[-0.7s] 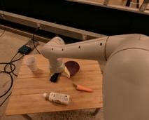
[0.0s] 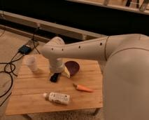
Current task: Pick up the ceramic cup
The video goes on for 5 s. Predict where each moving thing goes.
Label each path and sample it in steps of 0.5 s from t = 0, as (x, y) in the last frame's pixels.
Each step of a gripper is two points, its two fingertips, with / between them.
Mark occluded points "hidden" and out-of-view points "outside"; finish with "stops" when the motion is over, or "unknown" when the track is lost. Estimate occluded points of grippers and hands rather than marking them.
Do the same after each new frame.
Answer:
translucent white cup: (32, 64) (32, 64) (32, 64) (32, 64) (32, 64) (32, 64) (32, 64) (32, 64) (32, 64) (33, 64) (34, 65)
robot's right gripper: (50, 79)/(68, 77) (50, 79)/(68, 77) (50, 79)/(68, 77) (50, 79)/(68, 77) (50, 79)/(68, 77) (50, 78)/(67, 75) (41, 78)/(56, 72) (33, 74)/(48, 67) (30, 67)/(45, 63) (30, 65)/(45, 61) (30, 65)/(44, 60)

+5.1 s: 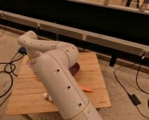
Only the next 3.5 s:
translucent white cup: (35, 66) (37, 64) (39, 63) (39, 63) (38, 63) (37, 64) (36, 64) (35, 65)
robot's right gripper: (30, 65)/(44, 60) (31, 63)/(45, 59) (31, 61)/(45, 59) (31, 62)/(46, 59) (29, 63)/(44, 60) (29, 64)/(43, 60) (32, 64)/(39, 61) (33, 63)/(34, 62)

